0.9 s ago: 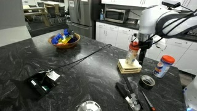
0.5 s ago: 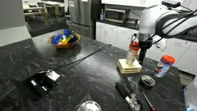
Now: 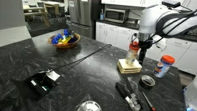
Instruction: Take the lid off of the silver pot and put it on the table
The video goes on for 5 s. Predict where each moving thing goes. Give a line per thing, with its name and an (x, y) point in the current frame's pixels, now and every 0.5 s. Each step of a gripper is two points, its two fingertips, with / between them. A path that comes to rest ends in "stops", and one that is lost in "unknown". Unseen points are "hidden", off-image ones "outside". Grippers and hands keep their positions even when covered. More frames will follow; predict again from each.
gripper: (143, 57)/(141, 64) (143, 55)/(142, 62) (138, 68)/(141, 78) (138, 68)/(141, 78) (130, 77)/(135, 91) (110, 82)/(116, 98) (108, 82)/(113, 98) (101, 85)/(106, 104) (88, 99)/outside (83, 105)/outside (83, 106)/outside

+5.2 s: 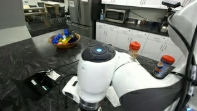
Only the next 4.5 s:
silver pot lid: (89, 110) (89, 110) (89, 110) (87, 109) (82, 100) (82, 81) (88, 77) (92, 83) (94, 85) (94, 85)
gripper: (84, 107)/outside (85, 110)/outside outside outside (79, 101)/(79, 102) (81, 75)/(81, 75) (89, 77)/(89, 77) (93, 80)/(92, 82) (96, 78)/(92, 87) (97, 77)/(92, 88)

